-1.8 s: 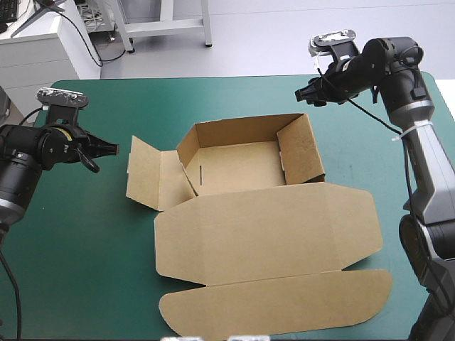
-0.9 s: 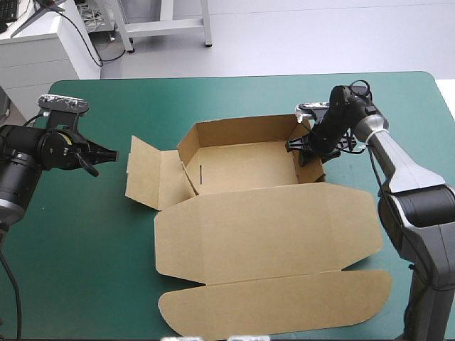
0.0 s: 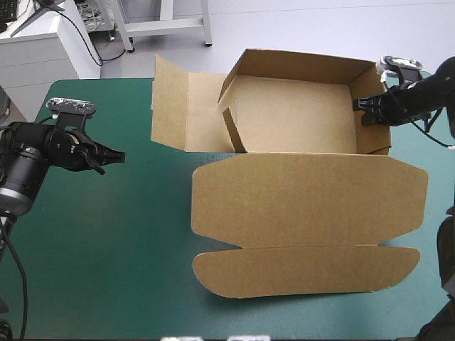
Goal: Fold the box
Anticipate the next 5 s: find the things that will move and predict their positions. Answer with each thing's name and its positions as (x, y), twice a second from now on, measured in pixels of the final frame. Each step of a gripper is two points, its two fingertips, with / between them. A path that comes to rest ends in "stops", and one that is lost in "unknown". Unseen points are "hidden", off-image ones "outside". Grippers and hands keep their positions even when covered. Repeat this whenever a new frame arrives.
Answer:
brown cardboard box: (294, 174) (295, 182) (287, 188) (289, 196) (292, 204) (280, 210) (263, 213) (247, 218) (231, 224) (218, 228) (223, 228)
left gripper: (104, 173)/(95, 165) (120, 166)/(113, 163) (168, 147)/(165, 143) (184, 146)/(182, 142) (200, 145)/(198, 140) (200, 152)/(199, 147) (199, 154)/(199, 148) (180, 165)/(176, 161) (161, 177)/(154, 175) (146, 185)/(137, 184) (153, 183)/(144, 183)
right gripper: (363, 121)/(370, 121) (365, 132)/(373, 131) (352, 136)/(360, 135) (347, 139)/(355, 138) (340, 142)/(348, 141) (320, 143)/(329, 143) (304, 144)/(313, 144) (290, 151)/(298, 151) (275, 158)/(284, 157) (264, 163)/(273, 163) (272, 165)/(280, 164)

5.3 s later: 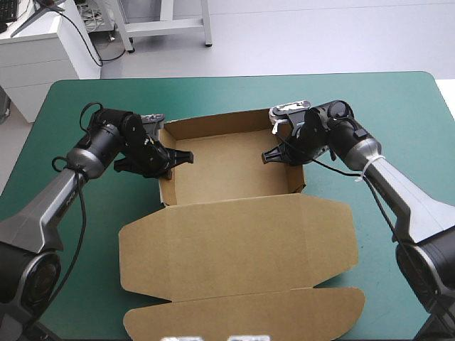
brown cardboard box: (239, 227) (242, 234) (239, 234) (246, 234) (253, 234) (255, 234) stops
left gripper: (171, 178)/(162, 177) (184, 180)/(176, 179) (187, 178)/(179, 177) (199, 179)/(181, 177) (211, 181)/(183, 176) (210, 180)/(183, 175) (207, 178)/(182, 173) (194, 167)/(175, 161) (177, 149)/(163, 143) (160, 151)/(151, 140) (144, 222)/(140, 194)
right gripper: (291, 165)/(299, 163) (295, 177)/(303, 176) (296, 180)/(304, 178) (295, 177)/(309, 175) (295, 175)/(315, 172) (294, 166)/(315, 163) (293, 156)/(313, 153) (296, 149)/(316, 146) (300, 144)/(321, 142) (303, 142)/(325, 140) (301, 152)/(322, 149)

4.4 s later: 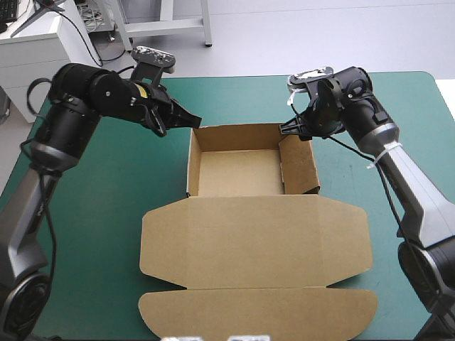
brown cardboard box: (257, 232) (257, 232) (257, 232) (256, 232) (255, 232) (253, 232) (300, 210) (354, 190) (385, 202) (386, 205) (388, 206)
left gripper: (164, 136)/(154, 129) (148, 206)/(142, 183) (132, 277)/(131, 236) (120, 333)/(122, 280) (120, 337)/(124, 288) (121, 340)/(126, 295) (121, 340)/(129, 299) (121, 340)/(133, 302) (122, 340)/(134, 303) stops
right gripper: (304, 140)/(326, 138) (301, 150)/(322, 147) (299, 159)/(319, 156) (298, 167)/(316, 163) (299, 167)/(313, 164) (301, 168)/(311, 165) (363, 158)/(371, 157) (430, 151)/(436, 152) (454, 167)/(454, 168) (454, 173)/(454, 174) outside

